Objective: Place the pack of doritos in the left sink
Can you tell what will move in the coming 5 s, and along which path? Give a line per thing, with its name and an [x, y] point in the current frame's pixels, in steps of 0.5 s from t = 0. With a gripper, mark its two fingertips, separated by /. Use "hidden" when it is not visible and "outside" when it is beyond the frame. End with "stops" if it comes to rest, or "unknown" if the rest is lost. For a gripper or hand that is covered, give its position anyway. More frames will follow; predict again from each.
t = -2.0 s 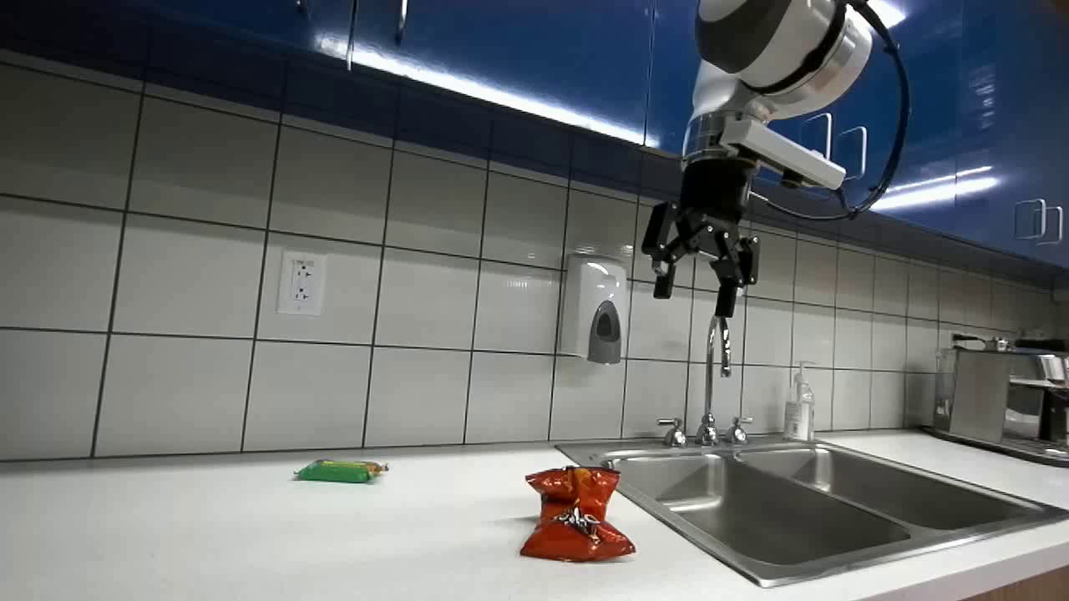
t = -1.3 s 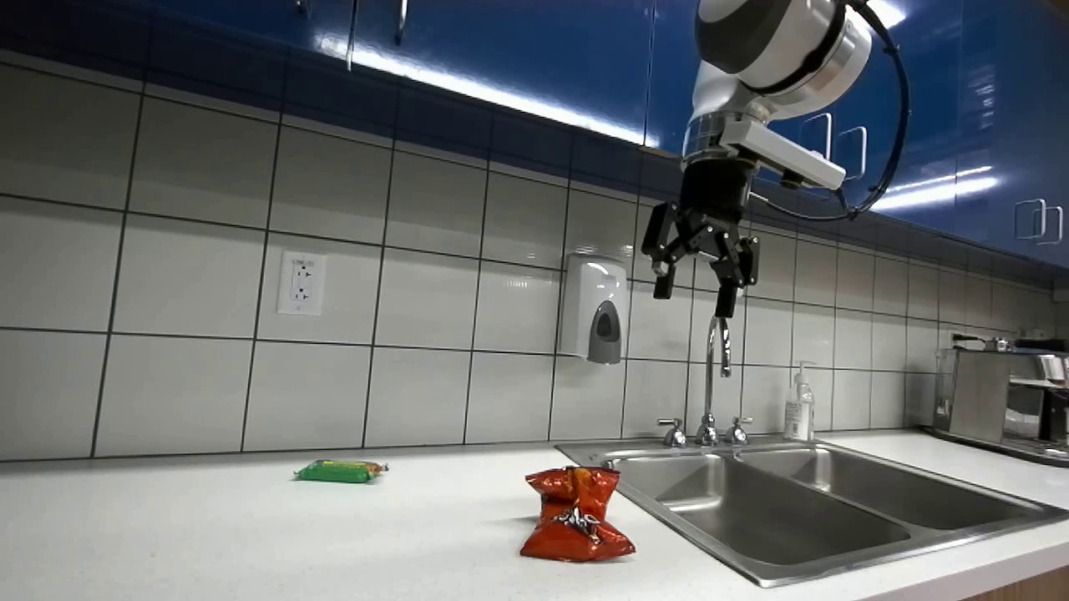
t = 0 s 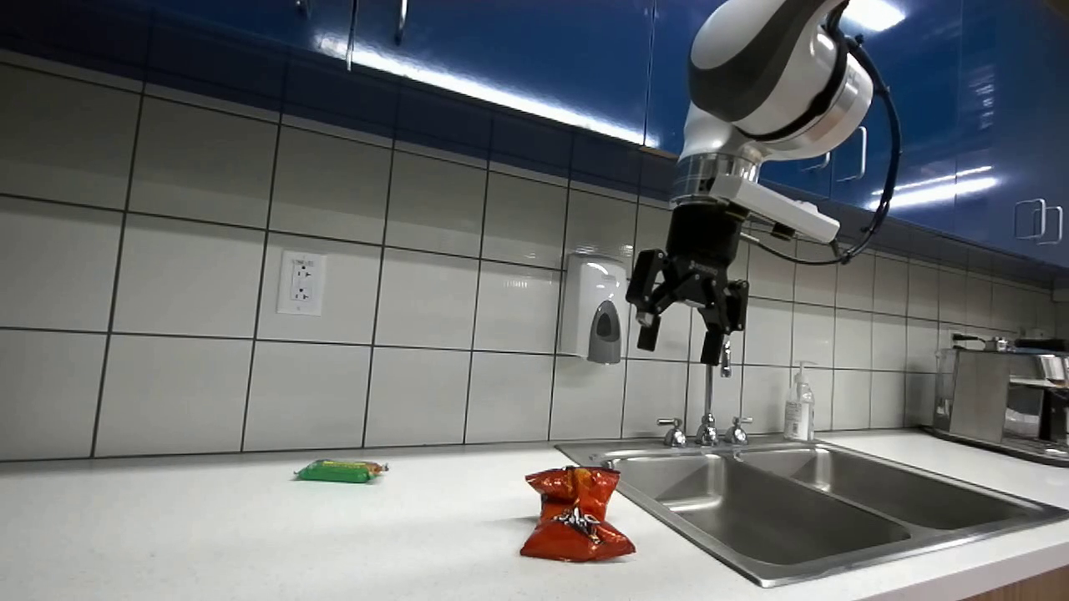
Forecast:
red Doritos bag: [576, 516] [576, 516] [576, 516] [576, 516] [576, 516] [576, 516] [574, 515] [566, 514] [553, 511] [552, 498] [573, 461]
gripper: [705, 364]/[649, 352] [686, 391]/[631, 383] [670, 435]/[614, 431] [649, 469]/[593, 468] [622, 480]/[565, 481] [603, 485]/[546, 484] [594, 490]/[536, 488] [578, 495]/[549, 495] [559, 498]/[559, 498] [554, 483]/[553, 483] [551, 418]/[550, 418]

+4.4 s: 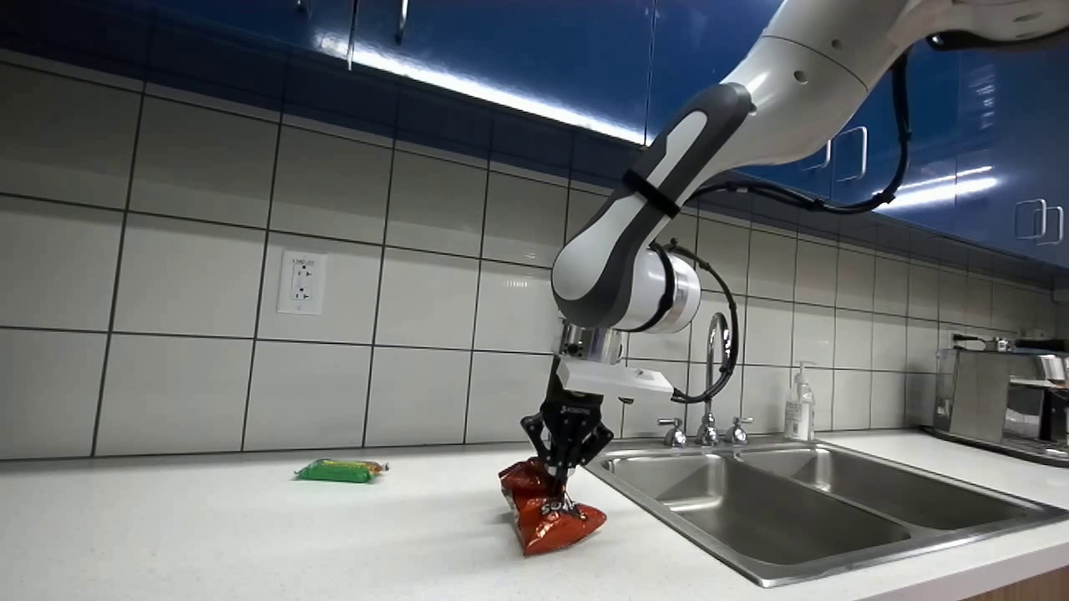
red Doritos bag: [548, 506] [569, 469] [590, 432] [614, 405] [651, 420] [684, 437] [696, 459] [709, 481] [718, 508] [724, 530] [727, 545]
gripper: [555, 491]/[555, 491] [549, 430]/[549, 430] [574, 397]/[573, 397] [625, 393]/[624, 393] [669, 403]/[669, 403] [692, 429]/[692, 429] [704, 452]/[703, 452] [713, 470]/[713, 470] [727, 502]/[727, 502] [729, 528]/[728, 528] [735, 548]/[735, 548]

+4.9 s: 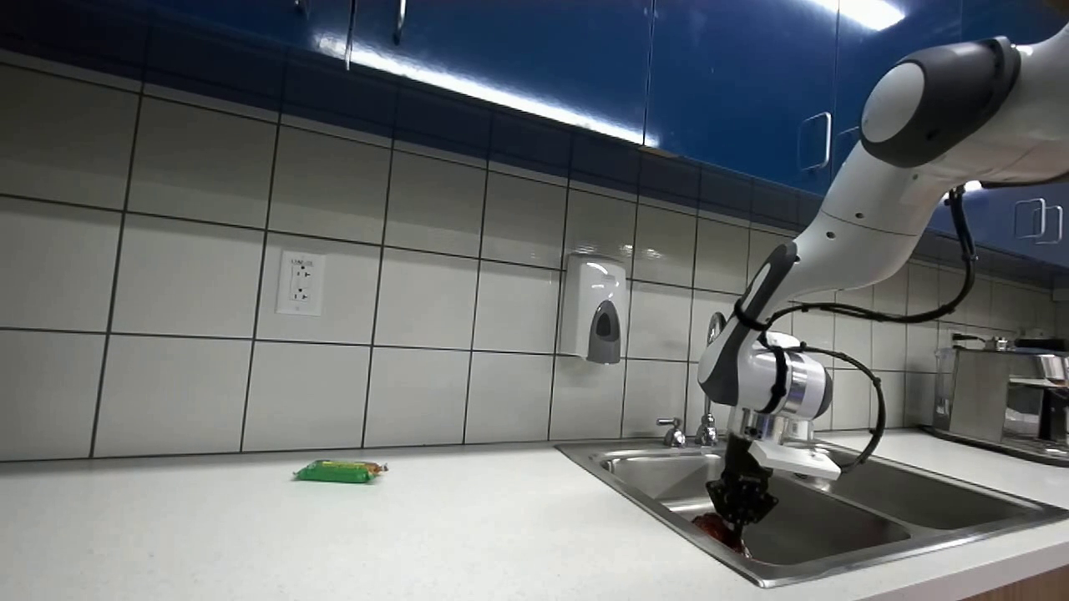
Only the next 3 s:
gripper: [732, 544]/[732, 544] [740, 552]/[740, 552] [753, 558]/[740, 557] [757, 541]/[722, 537] [750, 506]/[712, 502] [748, 468]/[710, 463] [750, 434]/[712, 428]

